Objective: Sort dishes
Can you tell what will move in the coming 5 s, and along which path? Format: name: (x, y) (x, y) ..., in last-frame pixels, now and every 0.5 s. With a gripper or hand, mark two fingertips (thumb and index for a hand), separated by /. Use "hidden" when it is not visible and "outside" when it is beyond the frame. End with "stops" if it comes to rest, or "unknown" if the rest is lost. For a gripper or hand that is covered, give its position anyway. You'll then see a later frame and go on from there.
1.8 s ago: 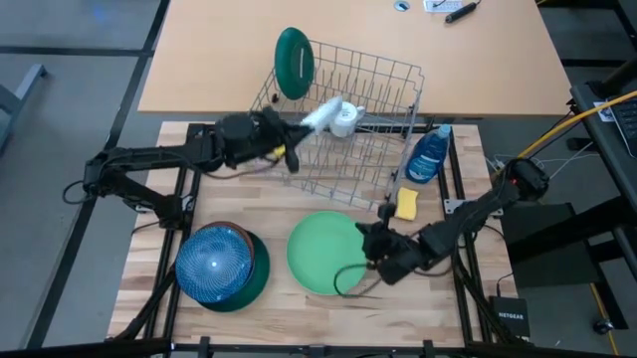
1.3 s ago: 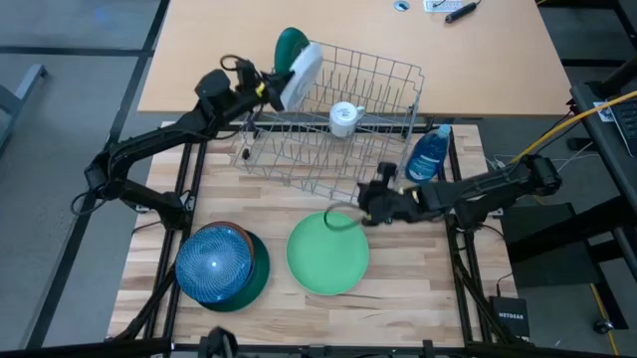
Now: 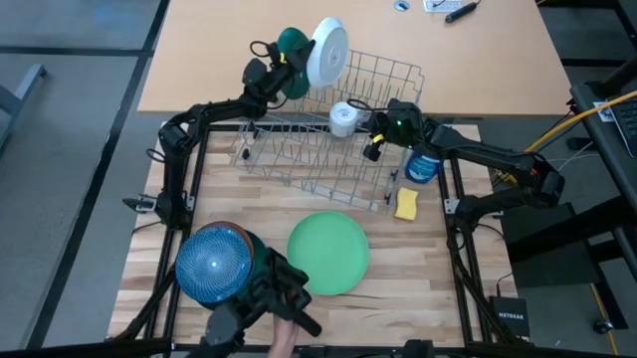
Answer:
white plate: (327, 53) (323, 61) (318, 69) (317, 73) (321, 73) (321, 73) (321, 73) (321, 73) (317, 82) (314, 88) (315, 88)
light green plate: (327, 253) (327, 253) (327, 253) (327, 253) (327, 253) (327, 253) (327, 253) (327, 253) (327, 263) (326, 270) (326, 270)
wire dish rack: (331, 127) (331, 127) (331, 127) (331, 127) (331, 127) (331, 127) (331, 127) (331, 127) (328, 138) (326, 145) (326, 145)
dark green plate: (294, 63) (293, 62) (293, 61) (293, 61) (294, 61) (294, 62) (294, 63) (294, 63) (287, 75) (283, 82) (284, 81)
white mug: (344, 118) (344, 118) (344, 118) (344, 118) (344, 118) (344, 118) (344, 118) (344, 118) (342, 129) (340, 136) (340, 136)
human hand: (297, 310)/(284, 298) (298, 305)/(286, 293) (300, 299)/(288, 287) (301, 295)/(290, 283) (301, 294)/(290, 283) (300, 299)/(290, 287) (300, 326)/(289, 313) outside outside outside outside
robot's left gripper: (313, 41)/(313, 41) (311, 46)/(311, 46) (308, 55)/(309, 55) (309, 57)/(310, 56) (306, 53)/(310, 53) (305, 48)/(309, 48) (323, 49)/(325, 51) (345, 107)/(343, 112) (343, 174)/(336, 177) (335, 185)/(328, 190) (308, 209)/(299, 213)
robot's right gripper: (363, 124)/(363, 124) (363, 124)/(363, 124) (363, 124)/(363, 124) (363, 124)/(363, 124) (363, 124)/(363, 124) (363, 125)/(363, 124) (364, 127)/(364, 126) (359, 170)/(359, 170) (376, 219)/(376, 219) (376, 221)/(376, 221) (372, 208)/(372, 208)

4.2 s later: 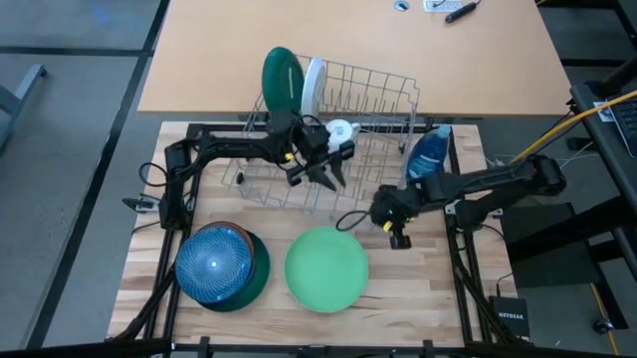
light green plate: (326, 270) (326, 270) (326, 270) (326, 270) (326, 270) (326, 269) (323, 268) (321, 268) (322, 264) (322, 192) (326, 138)
robot's left gripper: (342, 187)/(335, 191) (322, 184)/(314, 189) (315, 234)/(308, 239) (288, 276)/(283, 282) (292, 281)/(284, 291) (294, 280)/(286, 289) (293, 283)/(293, 284) (295, 291)/(295, 292) (292, 299)/(292, 299) (294, 233)/(294, 233) (318, 146)/(318, 146)
robot's right gripper: (380, 229)/(380, 229) (372, 218)/(372, 218) (374, 211)/(374, 211) (378, 245)/(378, 245) (366, 262)/(366, 261) (360, 267)/(360, 267) (360, 267)/(360, 267) (360, 266)/(360, 266) (366, 249)/(366, 248) (377, 210)/(377, 210) (379, 184)/(379, 184)

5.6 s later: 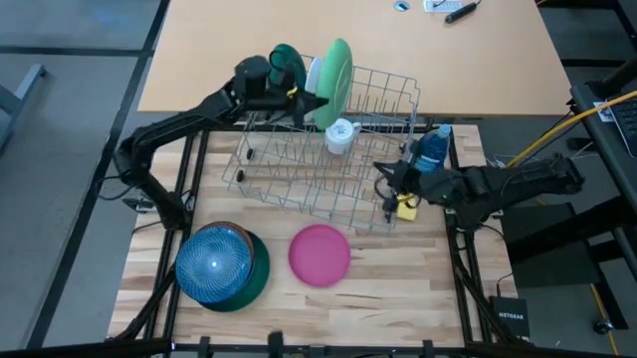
light green plate: (333, 85) (330, 75) (328, 69) (331, 77) (328, 83) (325, 88) (322, 89) stops
human hand: outside outside outside (293, 347)/(282, 333) (291, 349)/(281, 335) (290, 350)/(280, 336) (282, 343)/(270, 327) (274, 341)/(268, 326) (263, 344)/(257, 332) outside outside
robot's left gripper: (328, 100)/(328, 100) (324, 83)/(324, 83) (324, 81)/(324, 81) (330, 89)/(330, 89) (327, 92)/(328, 93) (323, 98)/(327, 100) (315, 94)/(319, 96) (310, 90)/(314, 91) (305, 80)/(309, 82) (305, 115)/(306, 120) (307, 201)/(304, 210)
robot's right gripper: (374, 162)/(374, 162) (375, 140)/(375, 140) (376, 126)/(376, 126) (369, 128)/(369, 128) (366, 131)/(366, 131) (366, 131)/(366, 131) (369, 136)/(369, 136) (369, 136)/(369, 136) (369, 136)/(369, 136) (367, 144)/(367, 144) (361, 175)/(361, 175)

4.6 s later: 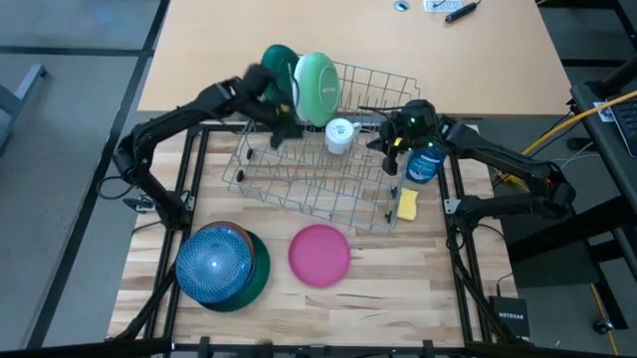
pink plate: (320, 256) (320, 256) (320, 256) (320, 256) (320, 256) (320, 251) (336, 277) (370, 283) (371, 228) (372, 173) (371, 167)
robot's left gripper: (304, 134)/(305, 141) (307, 213)/(303, 222) (302, 267)/(297, 277) (304, 279)/(299, 288) (306, 276)/(301, 284) (307, 276)/(307, 277) (328, 302)/(327, 302) (360, 295)/(360, 295) (379, 218)/(379, 218) (374, 164)/(374, 164) (374, 166)/(374, 166)
robot's right gripper: (367, 148)/(367, 148) (360, 185)/(360, 185) (364, 227)/(364, 227) (369, 254)/(369, 254) (367, 260)/(367, 259) (363, 260)/(363, 260) (371, 231)/(371, 231) (398, 192)/(398, 192) (410, 184)/(410, 184) (414, 178)/(414, 178) (414, 178)/(414, 178)

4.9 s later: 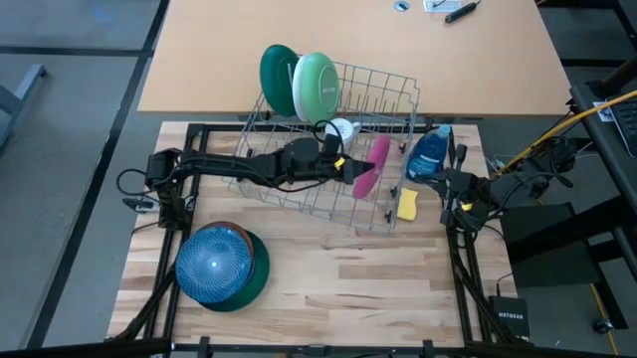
robot's left gripper: (374, 166)/(374, 166) (372, 163)/(372, 163) (373, 170)/(373, 170) (375, 166)/(375, 166) (368, 168)/(368, 168) (361, 173)/(365, 174) (356, 175)/(361, 178) (346, 173)/(350, 178) (294, 207)/(296, 213) (246, 242)/(248, 249) (229, 266)/(231, 274)
robot's right gripper: (414, 178)/(414, 178) (414, 178)/(414, 178) (414, 178)/(414, 178) (414, 178)/(414, 178) (414, 179)/(414, 179) (414, 179)/(414, 179) (414, 183)/(414, 183) (416, 186)/(416, 186) (411, 196)/(411, 196) (383, 220)/(383, 220) (351, 250)/(351, 250)

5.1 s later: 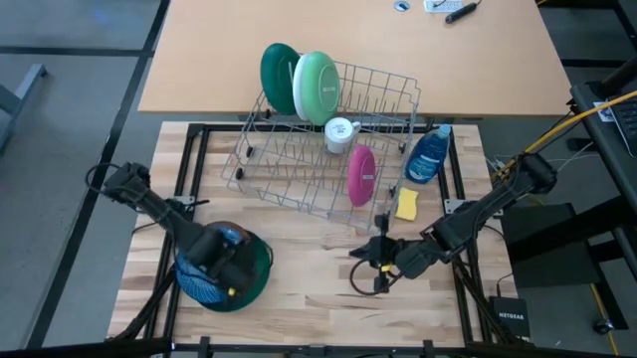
robot's left gripper: (229, 274)/(231, 282) (213, 309)/(214, 318) (202, 305)/(203, 313) (202, 305)/(203, 314) (197, 294)/(199, 310) (198, 293)/(198, 311) (200, 291)/(199, 308) (196, 283)/(196, 296) (197, 286)/(197, 287) (201, 292)/(201, 293) (211, 308)/(211, 308)

